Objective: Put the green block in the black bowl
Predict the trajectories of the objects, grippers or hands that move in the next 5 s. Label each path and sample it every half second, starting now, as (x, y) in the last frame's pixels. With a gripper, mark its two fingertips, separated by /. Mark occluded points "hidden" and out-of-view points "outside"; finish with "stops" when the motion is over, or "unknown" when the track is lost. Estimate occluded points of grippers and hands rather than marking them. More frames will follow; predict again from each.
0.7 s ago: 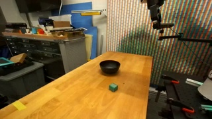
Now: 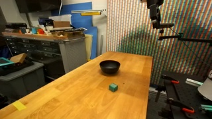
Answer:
green block: (113, 87) (113, 87) (113, 87) (113, 87) (113, 87) (113, 87) (113, 87) (114, 87) (113, 82) (113, 75) (113, 68)
gripper: (158, 29)/(155, 28) (153, 34)/(149, 36) (142, 45)/(132, 49) (126, 56)/(115, 60) (119, 65)/(109, 70) (116, 73)/(107, 79) (117, 81)/(108, 88) (116, 86)/(112, 90) (114, 82)/(111, 85) (113, 68)/(109, 70) (114, 57)/(110, 59)

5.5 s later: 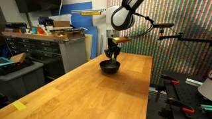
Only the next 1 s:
green block: (113, 61) (112, 64) (111, 67)
gripper: (115, 61)/(111, 62) (112, 64)/(108, 66) (113, 63)/(105, 66)

